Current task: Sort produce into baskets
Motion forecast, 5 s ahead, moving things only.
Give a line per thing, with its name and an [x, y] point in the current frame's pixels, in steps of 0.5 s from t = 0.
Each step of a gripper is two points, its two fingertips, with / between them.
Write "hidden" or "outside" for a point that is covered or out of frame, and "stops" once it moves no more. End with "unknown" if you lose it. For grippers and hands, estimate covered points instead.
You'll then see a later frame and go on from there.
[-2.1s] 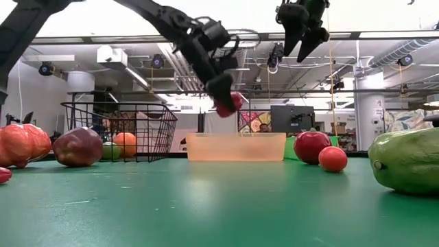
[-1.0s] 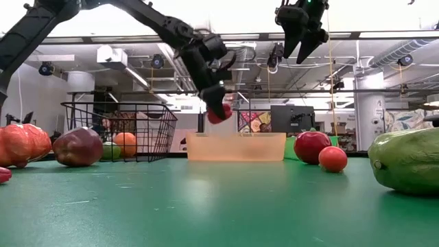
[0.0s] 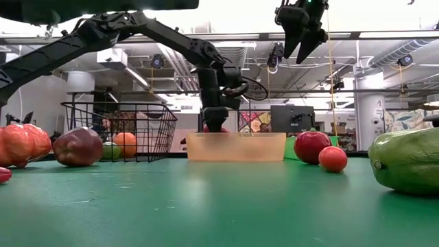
red bell pepper: [216, 136] [215, 138] [214, 146] stops
small round red fruit: [333, 159] [333, 159] [333, 159] [333, 159] [333, 159] [333, 159] [333, 159] [333, 159] [332, 159] [296, 133] hidden
robot's left gripper: [214, 136]/[217, 139] [214, 136]/[217, 140] [212, 126]/[216, 128] [208, 79]/[213, 78] [172, 66]/[177, 64] [149, 53]/[152, 43] [153, 53]/[158, 44] [161, 60]/[166, 54] [165, 71]/[171, 68] [175, 64]/[179, 60] [200, 28]/[196, 15]
robot's right gripper: [286, 59]/[297, 64] [286, 59]/[297, 64] [286, 59]/[298, 64] [288, 51]/[300, 58] [303, 50]/[307, 61] [330, 83]/[317, 94] [341, 112]/[325, 125] [346, 163]/[327, 160] [337, 162]/[326, 159] [311, 145]/[308, 145] [223, 21]/[220, 30]

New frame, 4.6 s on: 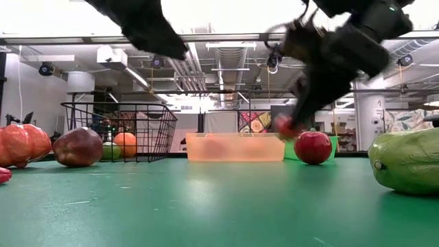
small round red fruit: [287, 127] hidden hidden hidden hidden hidden hidden [203, 9] [178, 26] [144, 61] [130, 104]
robot's left gripper: [186, 55]/[188, 46] [202, 17]/[196, 2] outside outside outside outside outside [223, 1]/[223, 1] [187, 18]/[185, 19] [149, 68]/[149, 69] [131, 108]/[133, 110]
robot's right gripper: [286, 126]/[283, 128] outside/[219, 9] outside outside outside outside outside outside/[217, 14] [234, 12]/[232, 38] [233, 25]/[232, 50] [234, 29]/[233, 55]

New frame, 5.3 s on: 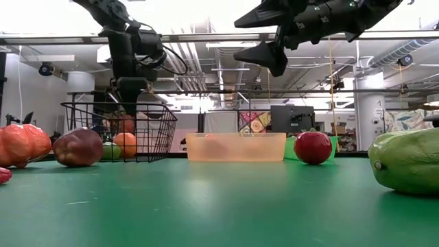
small round red fruit: [126, 124] [130, 140] [133, 152] stops
yellow pear: hidden hidden hidden hidden hidden hidden [348, 97] [286, 53] [235, 24] [230, 26] [210, 36]
robot's left gripper: [130, 112]/[133, 114] [136, 101]/[141, 102] [153, 60]/[156, 56] [149, 39]/[151, 34] [153, 48]/[155, 44] [158, 48]/[159, 44] [175, 46]/[175, 40] [196, 23]/[197, 11] [212, 20]/[214, 3] [233, 19]/[235, 9] [220, 28]/[222, 23]
robot's right gripper: [235, 29]/[234, 57] [240, 47]/[243, 75] [299, 84]/[310, 101] [405, 107]/[415, 109] [428, 142]/[437, 140] [419, 159]/[428, 158] [393, 135]/[400, 138] [268, 42]/[267, 56] [224, 24]/[223, 33] [225, 25]/[224, 34] [226, 26]/[227, 39]

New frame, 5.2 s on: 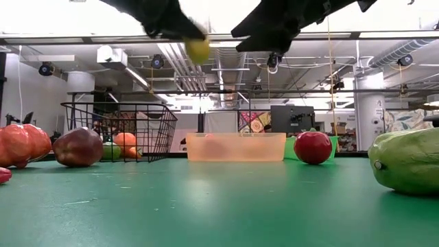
yellow pear: [196, 43] [148, 96] [138, 127] [149, 149] stops
robot's left gripper: [197, 41]/[201, 39] [142, 93]/[147, 95] [140, 121]/[146, 122] [140, 117]/[148, 118] [160, 87]/[167, 86] [162, 66]/[165, 61] [163, 59]/[165, 51] stops
robot's right gripper: [233, 37]/[237, 50] [236, 43]/[242, 58] [237, 46]/[243, 60] [240, 53]/[247, 66] [256, 69]/[260, 81] [274, 52]/[274, 66] [294, 24]/[288, 50] [347, 44]/[327, 72] outside/[392, 86] outside/[386, 112] outside/[388, 140]

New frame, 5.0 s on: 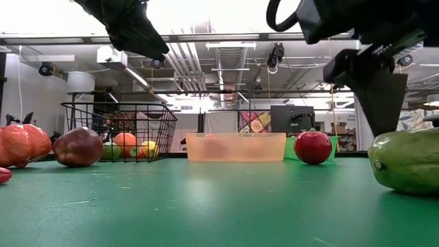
large green cucumber: [422, 162] [414, 161] [398, 157] [322, 117] [238, 69] [205, 57] [221, 74] [247, 107] [251, 112] [244, 111] [244, 117]
robot's left gripper: [163, 57]/[167, 51] [163, 58]/[167, 51] [163, 58]/[167, 51] [163, 58]/[167, 51] [157, 53]/[161, 45] [150, 36]/[152, 25] [153, 49]/[156, 40] [149, 54]/[153, 48] [147, 55]/[153, 50] [149, 50]/[156, 44] [149, 47]/[157, 41]
robot's right gripper: outside/[388, 140] [418, 163]/[362, 168] [383, 164]/[354, 167] [285, 110]/[273, 115] [200, 41]/[199, 47] [191, 29]/[196, 33] [214, 62]/[223, 64] [231, 96]/[237, 95] [235, 104]/[240, 102] [227, 96]/[232, 95] [226, 110]/[229, 108]

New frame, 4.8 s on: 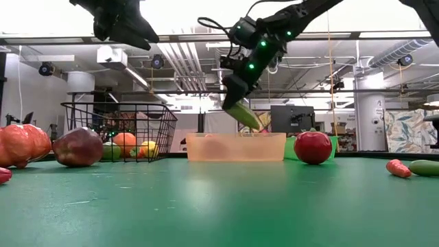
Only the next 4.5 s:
large green cucumber: [242, 115] [246, 119] [244, 136] [241, 148] stops
robot's left gripper: [150, 47]/[157, 40] [149, 48]/[156, 42] [149, 49]/[156, 43] [149, 49]/[156, 43] [150, 51]/[156, 44] [154, 71]/[159, 64] [147, 68]/[153, 55] [45, 85]/[61, 71] outside/[1, 135] outside
robot's right gripper: [225, 108]/[229, 106] [230, 115]/[233, 114] [234, 123]/[238, 121] [234, 123]/[238, 121] [234, 101]/[239, 100] [237, 69]/[240, 72] [259, 50]/[261, 56] [273, 49]/[273, 57] [275, 41]/[274, 51] [274, 39]/[273, 50]

